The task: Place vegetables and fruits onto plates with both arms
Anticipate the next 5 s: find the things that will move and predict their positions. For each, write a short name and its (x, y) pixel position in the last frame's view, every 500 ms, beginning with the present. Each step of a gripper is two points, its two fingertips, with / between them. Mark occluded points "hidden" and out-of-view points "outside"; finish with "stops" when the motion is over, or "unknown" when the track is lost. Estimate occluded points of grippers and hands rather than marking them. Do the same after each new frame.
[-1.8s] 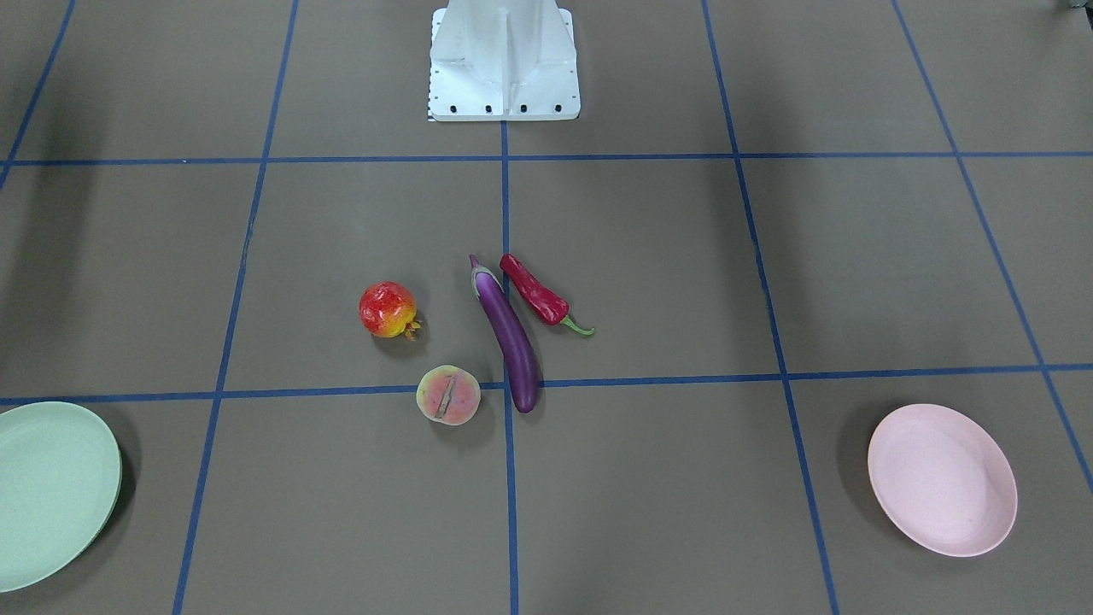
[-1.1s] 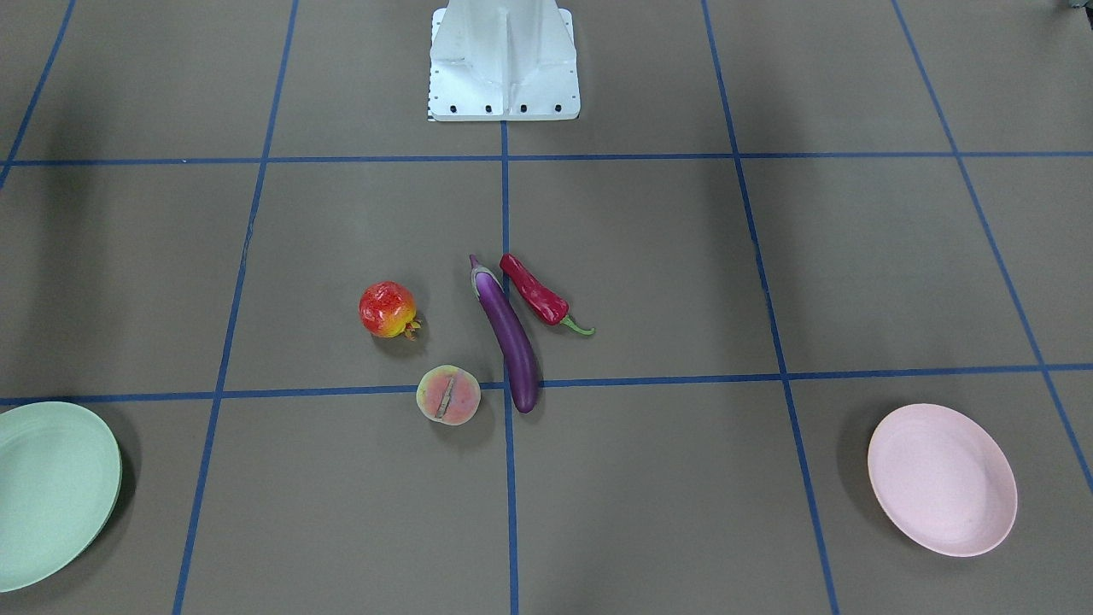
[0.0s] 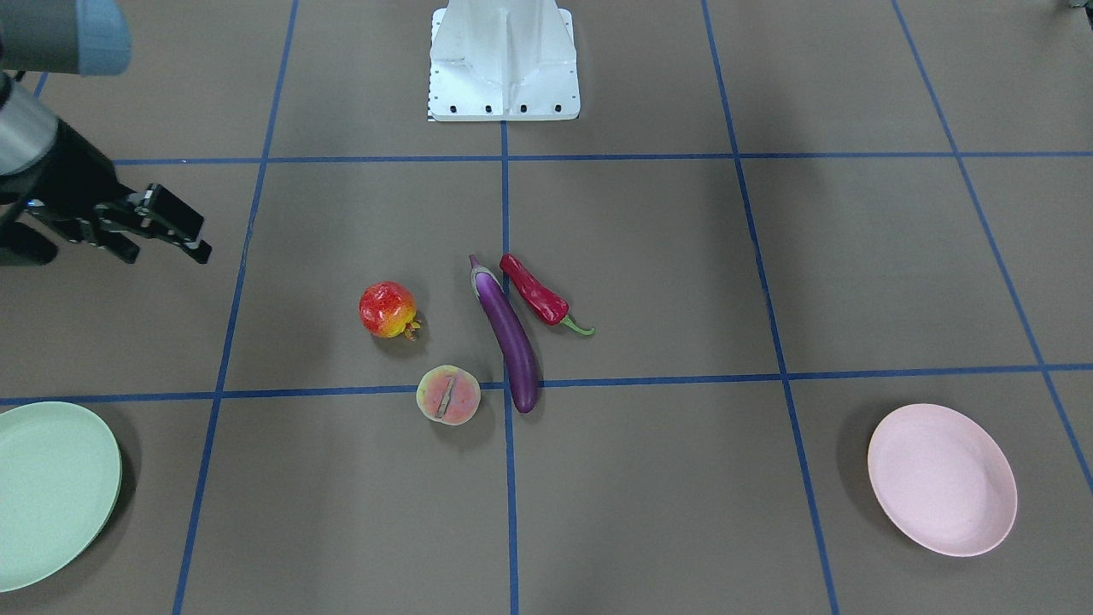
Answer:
red pomegranate: (389, 309) (389, 309) (389, 309) (389, 309) (389, 309) (389, 309) (390, 309) (368, 327) (310, 364) (155, 443) (60, 490)
robot's right gripper: (211, 258)/(145, 259) (353, 269)/(287, 267) (425, 300)/(360, 298) (421, 316)/(355, 321) (420, 316)/(356, 322) (420, 314)/(358, 321) (417, 315)/(362, 321) (416, 316)/(361, 322) (332, 372)/(268, 381) (185, 453)/(117, 470) (62, 486)/outside

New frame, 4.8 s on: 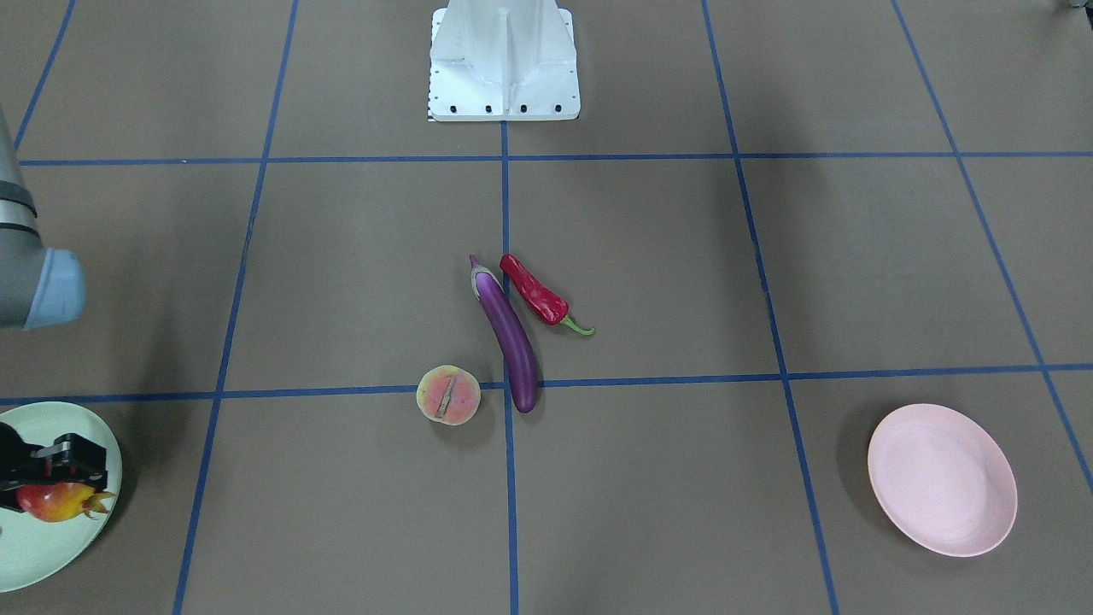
red pomegranate: (58, 494) (64, 483) (71, 471) stops
pink peach: (447, 395) (447, 395) (447, 395) (447, 395) (447, 395) (447, 395) (447, 395) (447, 395) (446, 396) (444, 398) (419, 423)
robot's right gripper: (96, 483)/(27, 503) (44, 482)/outside (85, 475)/(7, 493) (245, 435)/(170, 459) (417, 391)/(347, 409) (490, 366)/(421, 373) (479, 384)/(411, 388) (472, 396)/(405, 400) (491, 399)/(423, 403) (482, 397)/(416, 402) (475, 397)/(415, 403)

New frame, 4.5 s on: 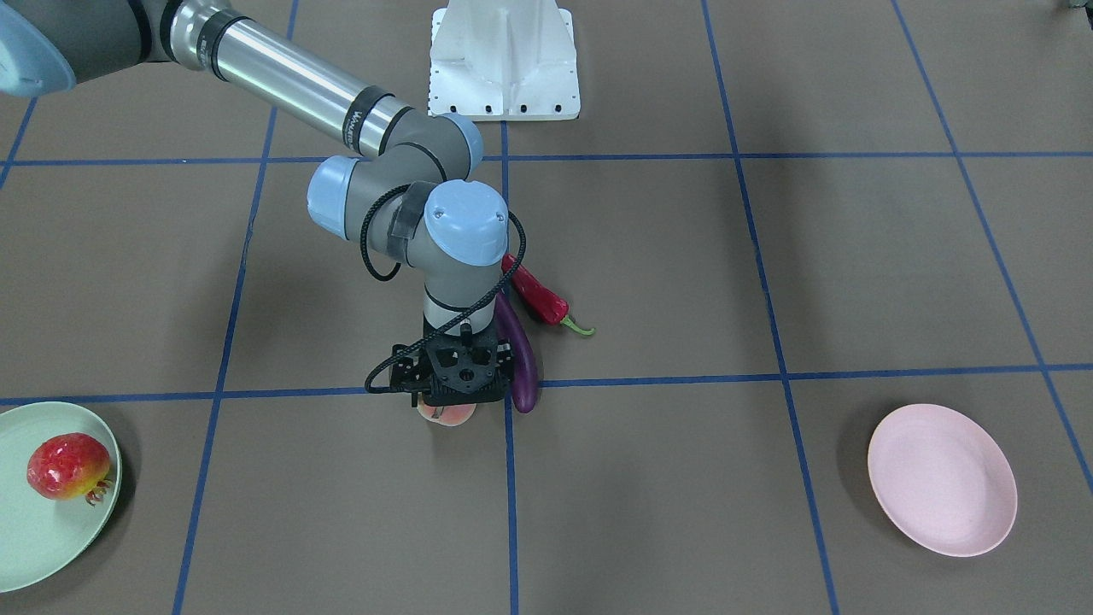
pink peach: (446, 396) (421, 421) (396, 446) hidden hidden hidden (2, 485) (5, 470) stops
robot's left gripper: outside outside outside outside outside outside outside outside outside outside/(1085, 220) (950, 267)/(888, 254)
robot's right gripper: (483, 397)/(417, 403) (476, 396)/(415, 401) (436, 428)/(370, 442) (215, 482)/(140, 517) outside outside (29, 468)/outside outside outside outside outside

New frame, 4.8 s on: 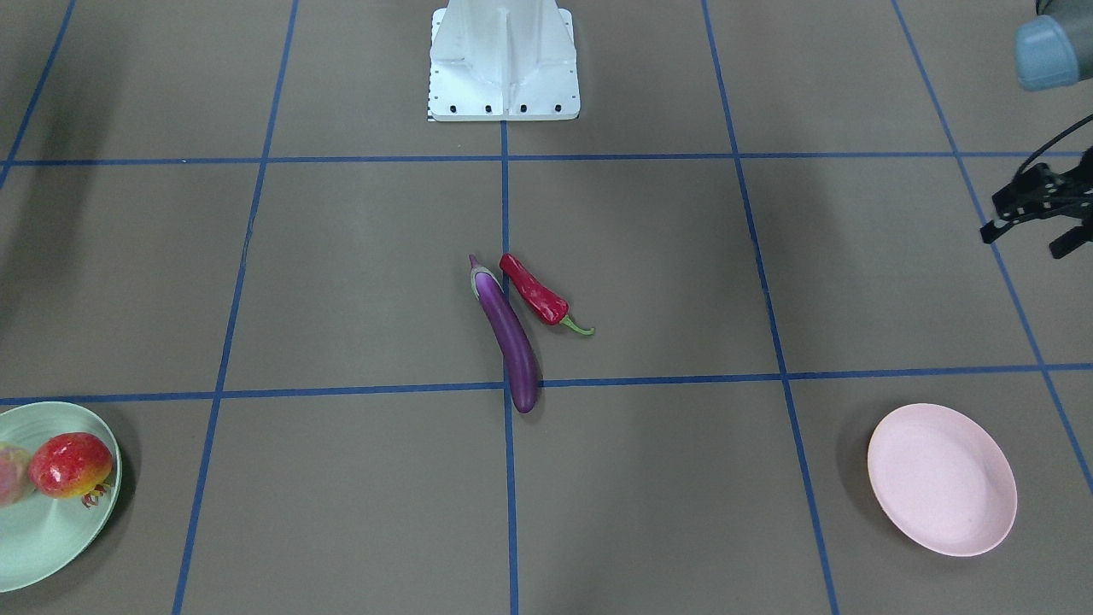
purple eggplant: (507, 335) (507, 335) (507, 335) (507, 335) (507, 335) (507, 335) (507, 335) (507, 336) (506, 338) (508, 341) (543, 373)
robot's left gripper: (1046, 255)/(981, 240) (798, 278)/(738, 271) (624, 288)/(565, 294) (555, 318)/(495, 328) (539, 325)/(478, 336) (536, 330)/(477, 342) (529, 330)/(476, 340) (523, 332)/(474, 342) (518, 334)/(482, 342) (518, 337)/(488, 343) (522, 352)/(496, 356)

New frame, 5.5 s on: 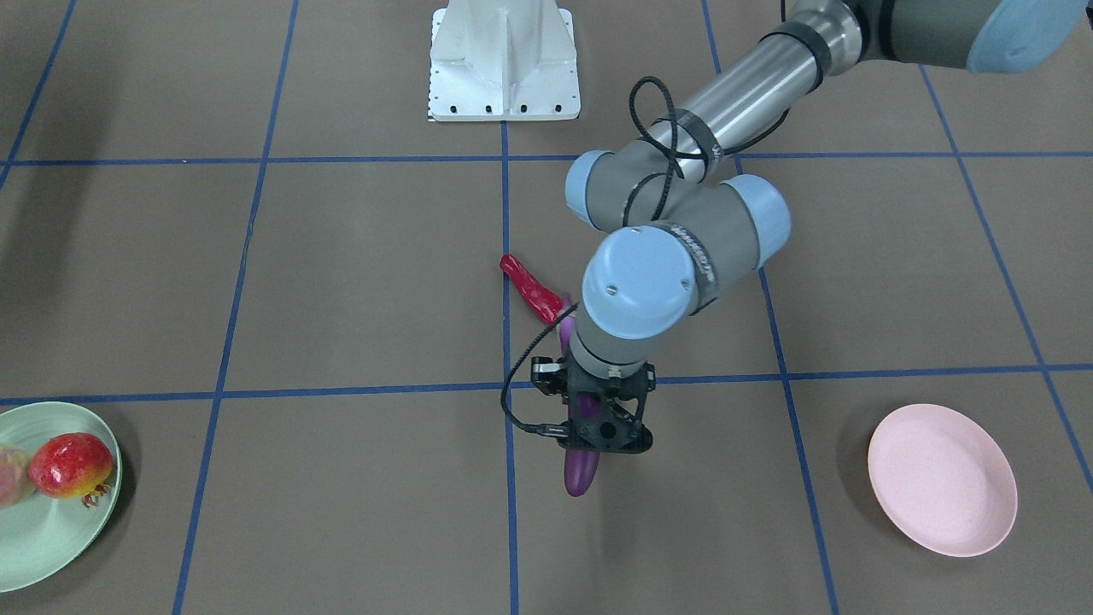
purple eggplant: (581, 407) (711, 431) (842, 456) (954, 477) stops
robot's left gripper: (599, 403)/(571, 400) (750, 446)/(723, 435) (920, 469)/(893, 454) (1010, 483)/(956, 456) (1018, 483)/(940, 454) (861, 429)/(792, 421) (636, 325)/(577, 336) (579, 285)/(530, 316) (567, 264)/(522, 298) (562, 277)/(522, 307) (552, 294)/(534, 304)

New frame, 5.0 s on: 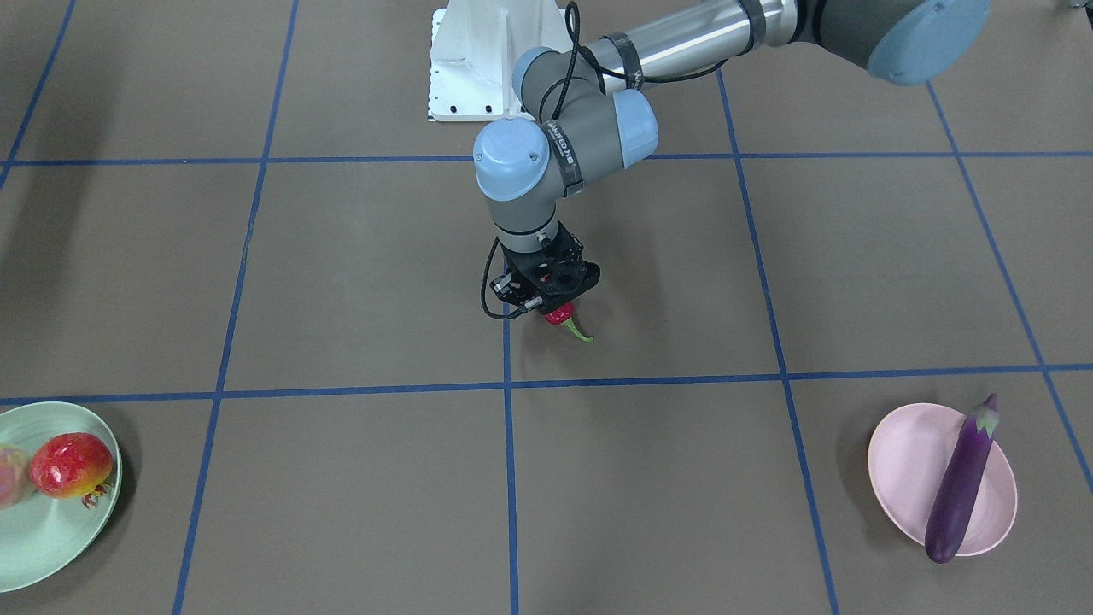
red chili pepper: (548, 297) (607, 326) (733, 374) (863, 423) (936, 451) stops
robot's left gripper: (552, 294)/(534, 304) (610, 313)/(587, 317) (787, 370)/(762, 362) (929, 443)/(908, 426) (968, 465)/(924, 427) (989, 421)/(925, 385) outside/(1032, 264) outside outside outside outside

